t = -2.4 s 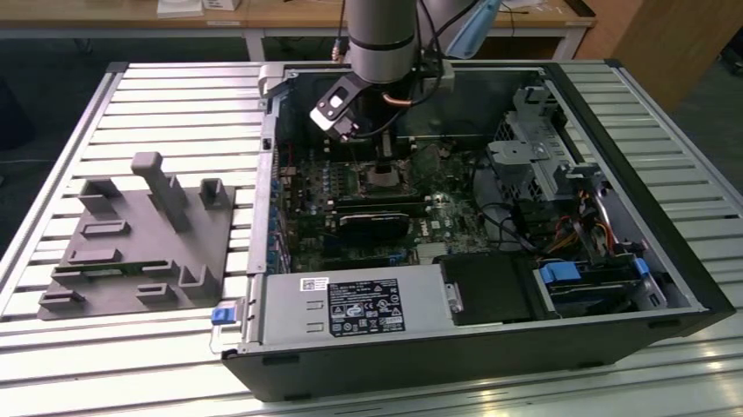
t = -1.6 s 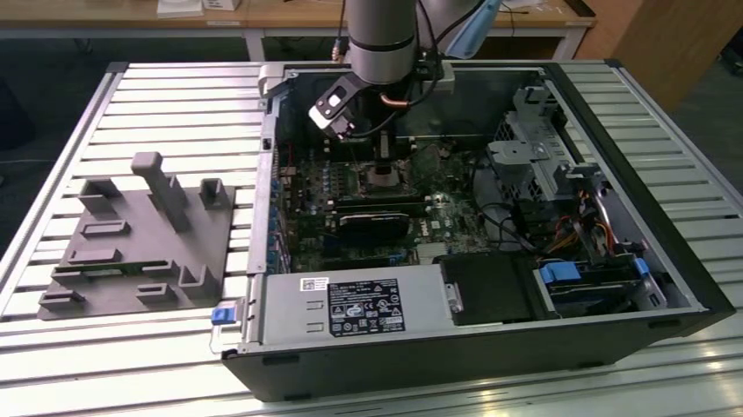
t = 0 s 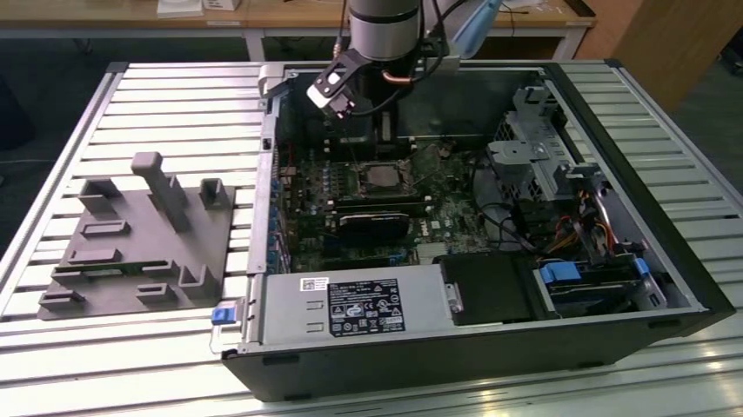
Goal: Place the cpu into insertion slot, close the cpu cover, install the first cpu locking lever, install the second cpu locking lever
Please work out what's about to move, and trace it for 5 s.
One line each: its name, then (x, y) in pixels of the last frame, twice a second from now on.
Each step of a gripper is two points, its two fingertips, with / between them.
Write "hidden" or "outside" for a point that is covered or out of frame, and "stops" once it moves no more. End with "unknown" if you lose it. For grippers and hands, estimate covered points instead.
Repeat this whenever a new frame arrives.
gripper: (385, 164)/(385, 164) (385, 163)/(385, 162) (385, 162)/(385, 162) (385, 162)/(385, 162) (385, 162)/(385, 162) (385, 160)/(385, 160) (386, 157)/(386, 157) (387, 157)/(387, 156) (396, 156)/(396, 156) (408, 156)/(408, 156) (419, 155)/(419, 155)

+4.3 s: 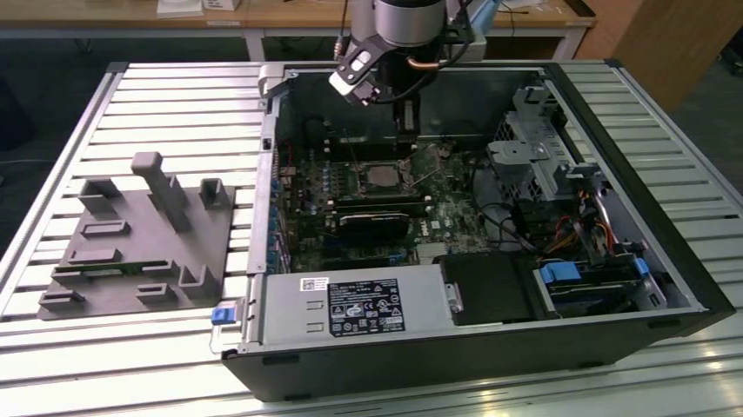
gripper: (403, 156)/(403, 156) (415, 155)/(415, 155) (424, 155)/(424, 155) (433, 155)/(433, 154) (443, 154)/(443, 154) (449, 154)/(449, 154) (450, 158)/(450, 157) (448, 161)/(448, 161) stops

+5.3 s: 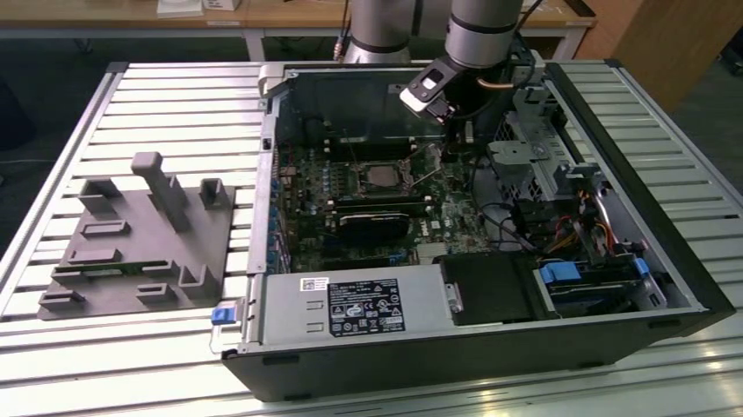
gripper: (447, 166)/(447, 165) (445, 166)/(445, 165) (443, 166)/(443, 165) (442, 166)/(442, 165) (441, 165)/(441, 165) (441, 165)/(441, 165) (440, 165)/(440, 165) (437, 165)/(437, 165) (433, 165)/(433, 165) (429, 166)/(429, 165) (421, 166)/(421, 166)

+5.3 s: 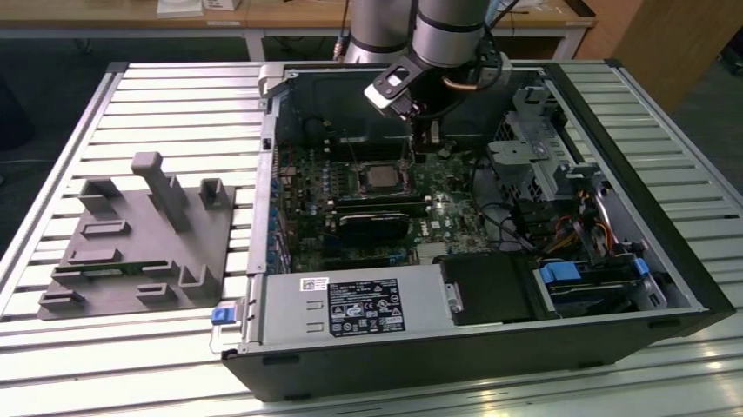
metal cpu locking lever: (410, 170) (407, 170) (404, 171) (402, 171) (399, 172) stops
gripper: (415, 166)/(415, 166) (410, 166)/(410, 166) (410, 166)/(410, 166) (407, 167)/(407, 167) (401, 168)/(401, 168) (395, 170)/(395, 170) stops

